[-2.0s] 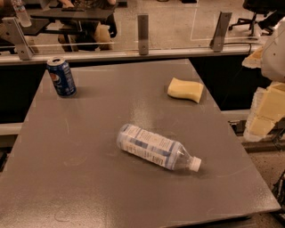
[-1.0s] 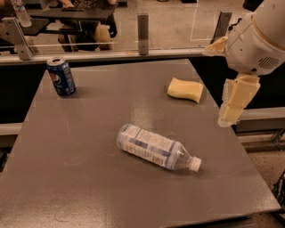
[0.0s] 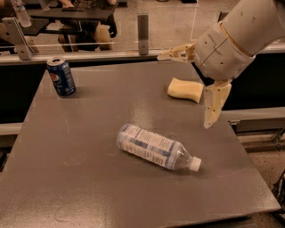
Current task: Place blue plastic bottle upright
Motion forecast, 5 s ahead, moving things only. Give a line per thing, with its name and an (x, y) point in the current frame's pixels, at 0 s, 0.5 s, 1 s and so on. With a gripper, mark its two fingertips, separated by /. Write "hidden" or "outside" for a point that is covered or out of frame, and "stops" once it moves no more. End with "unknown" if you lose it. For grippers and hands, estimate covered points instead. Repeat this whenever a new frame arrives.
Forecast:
robot gripper with yellow fingers: (207, 127)/(158, 58) (208, 129)/(147, 70) (208, 126)/(137, 82) (207, 124)/(135, 84) (205, 122)/(132, 85) (201, 119)/(124, 102) (195, 118)/(119, 128) (188, 121)/(124, 146) (182, 123)/(131, 160) (177, 125)/(137, 174) (173, 128)/(142, 180)

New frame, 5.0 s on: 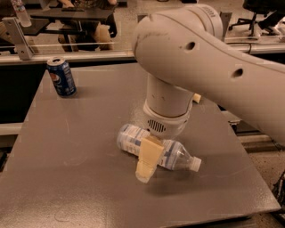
clear plastic bottle with blue and white label: (157, 148) (156, 148) (154, 147) (141, 140) (128, 134) (124, 132) (126, 128) (127, 128) (131, 126) (140, 121) (148, 115)
robot gripper with yellow fingers: (173, 128)/(142, 180) (165, 139)/(150, 168) (163, 140)/(149, 162) (155, 137)/(131, 150) (147, 135)/(114, 138) (144, 138)/(107, 129) (142, 138)/(105, 121) (143, 138)/(108, 120) (147, 139)/(116, 116) (151, 138)/(129, 108) (155, 132)/(138, 101)

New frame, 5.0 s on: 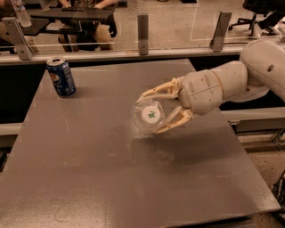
clear plastic bottle with blue and white label: (148, 115) (152, 111) (151, 109) (145, 106) (133, 99) (124, 94) (122, 93) (121, 91) (124, 85) (128, 80) (127, 84)
robot gripper with yellow fingers: (155, 132)/(138, 101) (157, 128)/(143, 96) (155, 126)/(143, 93) (149, 123)/(139, 90) (135, 117)/(131, 82) (124, 112)/(126, 76) (118, 110)/(123, 76) (117, 107)/(123, 74) (120, 101)/(127, 71) (123, 94)/(130, 68) (122, 96)/(130, 72)

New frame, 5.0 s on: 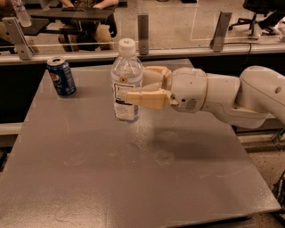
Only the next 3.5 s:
clear plastic bottle with blue and white label: (127, 84) (121, 94) (112, 105) (106, 113) (102, 119) (99, 124) (96, 126) (98, 128)
robot gripper with yellow fingers: (122, 96)/(130, 72) (117, 106)/(124, 81) (110, 117)/(115, 90) (102, 126)/(108, 98) (98, 132)/(104, 103) (94, 137)/(100, 107) (90, 141)/(97, 110) (89, 158)/(103, 104)

